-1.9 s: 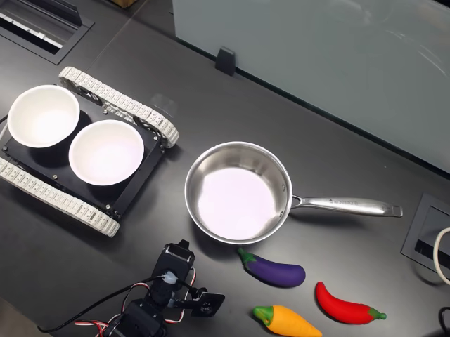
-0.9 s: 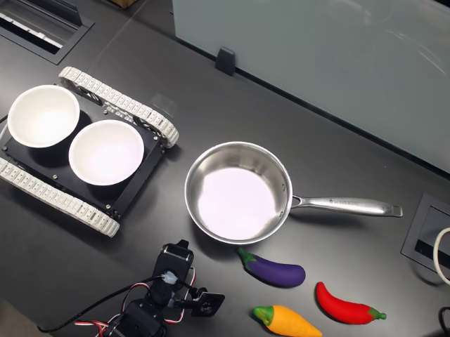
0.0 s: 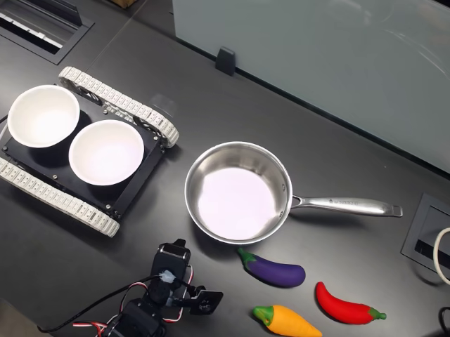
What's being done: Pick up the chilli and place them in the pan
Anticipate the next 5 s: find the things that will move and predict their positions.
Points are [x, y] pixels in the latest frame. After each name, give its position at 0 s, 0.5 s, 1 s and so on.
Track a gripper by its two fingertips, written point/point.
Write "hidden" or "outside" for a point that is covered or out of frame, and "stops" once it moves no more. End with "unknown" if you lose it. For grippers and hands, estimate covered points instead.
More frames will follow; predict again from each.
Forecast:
black robot gripper: [181, 239]/[180, 244] [183, 243]/[181, 247] [193, 249]/[191, 253] [203, 255]/[200, 259] [216, 264]/[213, 268] [241, 270]/[237, 274] [264, 275]/[258, 279] [283, 279]/[277, 283] [302, 280]/[295, 286] [322, 277]/[311, 289] [338, 273]/[322, 294]

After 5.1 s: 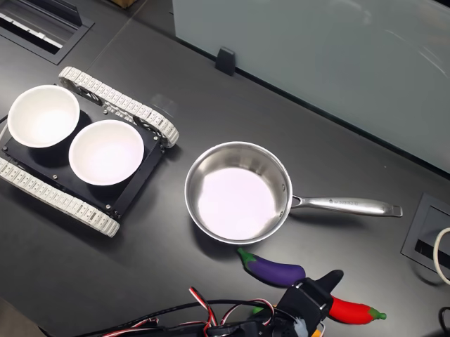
black robot gripper: [341, 272]/[323, 295] [348, 276]/[329, 302] [359, 283]/[337, 312] [354, 287]/[333, 316] [358, 284]/[337, 315] [353, 285]/[334, 315] [351, 287]/[335, 316] [353, 294]/[337, 317] [350, 299]/[339, 317] [348, 302]/[340, 317] [351, 306]/[343, 319]

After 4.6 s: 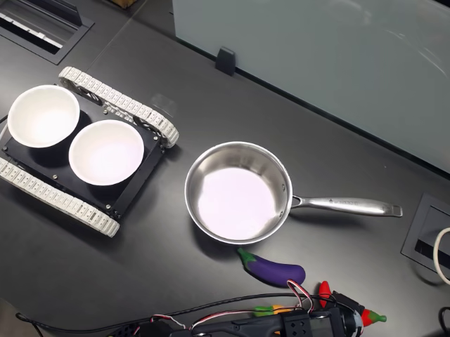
red toy chilli pepper: [347, 310] [351, 314] [358, 317] [375, 317] [376, 305] [356, 277] [337, 250] [313, 223] [279, 201] [250, 190] [240, 188]
black robot gripper: [348, 302]/[340, 317] [352, 307]/[344, 320] [360, 312]/[351, 324] [382, 312]/[369, 325] [381, 298]/[369, 311] [360, 272]/[349, 285] [340, 245]/[330, 258] [317, 218]/[307, 231] [282, 196]/[274, 209] [254, 185]/[247, 198] [244, 183]/[237, 196]

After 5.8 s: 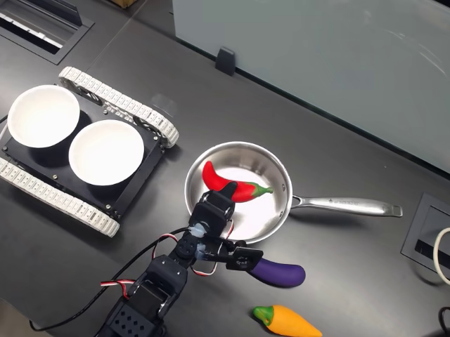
black robot gripper: [235, 183]/[229, 195] [235, 185]/[229, 196] [237, 177]/[228, 197] [237, 168]/[223, 197] [218, 187]/[206, 210] [197, 208]/[190, 224] [191, 221]/[186, 232] [187, 233]/[183, 240] [183, 241]/[181, 246] [183, 245]/[181, 249] [181, 245]/[179, 249]

